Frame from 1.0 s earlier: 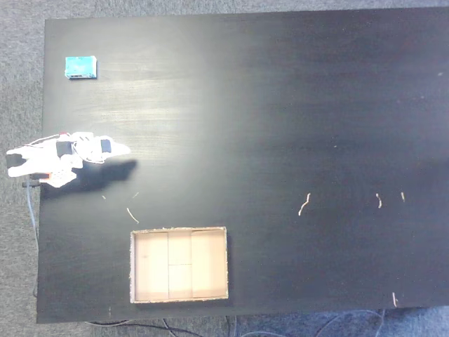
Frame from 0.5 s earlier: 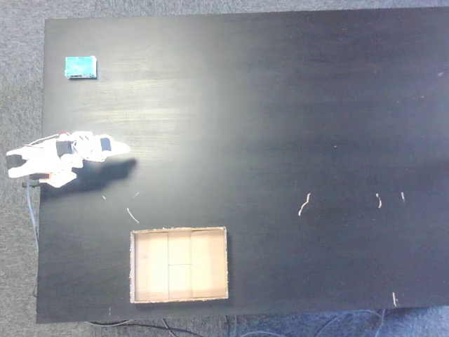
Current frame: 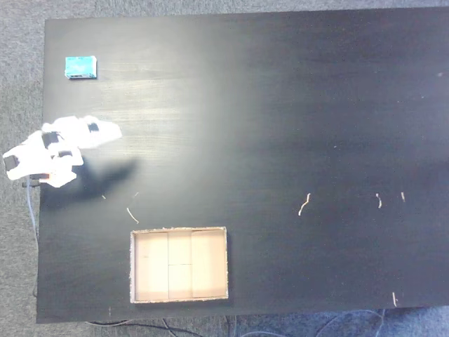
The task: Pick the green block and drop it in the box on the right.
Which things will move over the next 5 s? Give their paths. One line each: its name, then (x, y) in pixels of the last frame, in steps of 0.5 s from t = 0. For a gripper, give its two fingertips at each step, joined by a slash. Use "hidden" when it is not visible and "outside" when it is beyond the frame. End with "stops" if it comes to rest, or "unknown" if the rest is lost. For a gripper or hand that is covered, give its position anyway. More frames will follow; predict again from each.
blue-green block: (81, 67) (81, 67) (81, 67) (132, 73) (152, 194) (173, 253) (179, 270) stops
gripper: (121, 130)/(121, 130) (83, 63)/(82, 42) (83, 80)/(83, 62) (103, 72)/(105, 61) (137, 251)/(145, 250) (171, 261)/(181, 262) (161, 266)/(180, 268) (110, 159)/(110, 158) (134, 161)/(134, 161) (131, 153)/(131, 153) (131, 152)/(131, 152)

